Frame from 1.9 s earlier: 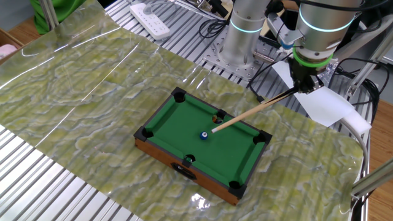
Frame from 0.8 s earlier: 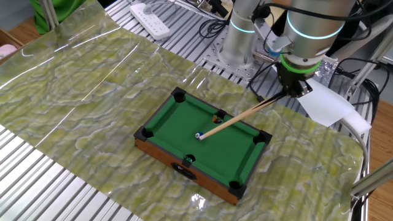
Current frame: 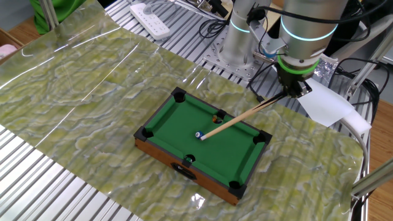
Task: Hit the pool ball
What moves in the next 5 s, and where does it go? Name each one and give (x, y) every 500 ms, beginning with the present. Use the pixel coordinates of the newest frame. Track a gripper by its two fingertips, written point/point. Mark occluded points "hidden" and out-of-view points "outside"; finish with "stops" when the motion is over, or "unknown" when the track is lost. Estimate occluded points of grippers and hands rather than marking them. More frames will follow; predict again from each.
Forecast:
blue pool ball: (200, 135) (198, 131) (195, 129) (193, 129) (189, 129) (186, 127) stops
wooden cue stick: (247, 114) (251, 110) (251, 108) (246, 108) (241, 109) (238, 110) (238, 111) (243, 113) (249, 115) (255, 119) (254, 124)
gripper: (290, 95)/(287, 91) (297, 92)/(295, 87) (297, 91)/(294, 87) (291, 90)/(288, 86) (284, 93)/(281, 88) (280, 93)/(278, 89) (281, 93)/(278, 89) (284, 91)/(281, 86) (293, 91)/(289, 87) (295, 94)/(290, 91) (288, 98)/(284, 95)

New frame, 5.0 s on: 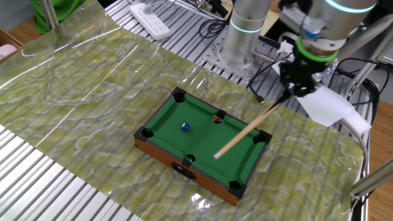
wooden cue stick: (254, 124) (242, 122) (237, 131) (232, 133) (230, 135) (228, 137) (228, 139) (228, 139) (227, 138) (227, 138) (229, 142)
gripper: (288, 98)/(284, 95) (278, 97)/(274, 94) (273, 105)/(269, 101) (267, 107)/(263, 103) (265, 109)/(261, 106) (263, 111)/(259, 108) (263, 113)/(259, 110) stops

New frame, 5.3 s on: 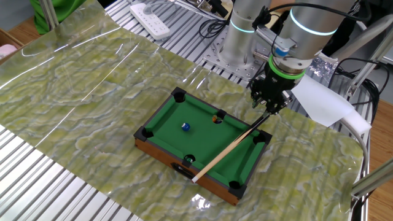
gripper: (263, 115)/(258, 110) (266, 111)/(256, 103) (265, 103)/(260, 99) (263, 97)/(263, 97) (263, 92)/(263, 92) (260, 86)/(260, 86) (259, 88)/(259, 88) (264, 91)/(264, 91) (265, 91)/(265, 91) (266, 92)/(266, 92) (268, 95)/(268, 95)

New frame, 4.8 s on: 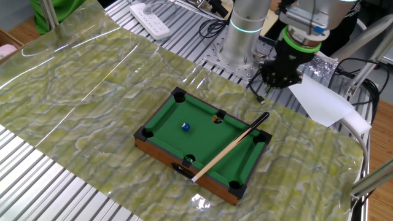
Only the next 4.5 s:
gripper: (268, 93)/(268, 93) (268, 93)/(268, 93) (268, 94)/(268, 94) (268, 94)/(268, 94) (266, 90)/(266, 90) (253, 80)/(253, 80) (241, 81)/(241, 81) (236, 83)/(236, 83) stops

